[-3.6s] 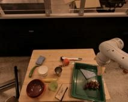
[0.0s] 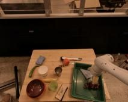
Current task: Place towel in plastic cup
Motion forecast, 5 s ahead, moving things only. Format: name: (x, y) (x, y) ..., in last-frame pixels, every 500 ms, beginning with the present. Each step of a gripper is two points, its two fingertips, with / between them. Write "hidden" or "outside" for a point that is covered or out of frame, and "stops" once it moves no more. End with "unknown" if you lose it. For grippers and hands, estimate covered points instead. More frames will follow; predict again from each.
light blue towel: (88, 74) (88, 74) (88, 74) (88, 74) (88, 74) (88, 74) (88, 73) (88, 72) (87, 71) (87, 70) (85, 68)
robot's right gripper: (92, 83)/(88, 70) (92, 82)/(85, 70) (90, 80)/(82, 69) (89, 79)/(81, 68) (89, 79)/(81, 68) (88, 78)/(82, 70) (86, 74)/(84, 73) (85, 73)/(84, 73) (85, 73)/(84, 73) (84, 72)/(84, 71) (81, 69)/(80, 68)

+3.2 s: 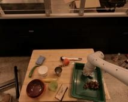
light blue towel: (88, 73) (87, 72) (87, 71) (86, 69) (84, 67) (82, 65) (80, 64) (78, 63) (75, 62) (73, 62) (70, 62)
robot's right gripper: (85, 74)/(85, 73) (85, 73)/(84, 73) (85, 73)/(84, 72) (83, 71)/(83, 70) (80, 68)/(79, 68) (77, 67)/(77, 66) (77, 65)/(74, 63) (75, 63)/(73, 61) (72, 61)/(71, 60) (70, 61)/(69, 60) (69, 61)/(67, 60)

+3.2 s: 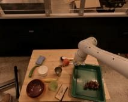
light blue towel: (79, 63) (77, 62) (74, 62) (72, 62) (69, 62) (67, 61) (65, 61) (62, 61) (60, 60) (57, 60) (55, 60)
robot's right gripper: (77, 65)/(74, 63) (74, 62)/(73, 61) (72, 61)/(71, 60) (69, 61)/(68, 60) (66, 61)/(65, 61) (66, 62)/(63, 60) (63, 62)/(60, 61) (59, 61)/(57, 61) (56, 62)/(52, 61) (54, 62)/(52, 62) (52, 63)/(51, 62)

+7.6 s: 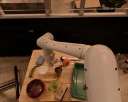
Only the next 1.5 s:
light blue towel: (53, 62) (52, 68) (50, 74) (50, 77)
robot's right gripper: (51, 66)/(50, 65) (50, 71)/(49, 71) (49, 76)/(47, 76) (48, 80)/(46, 80)

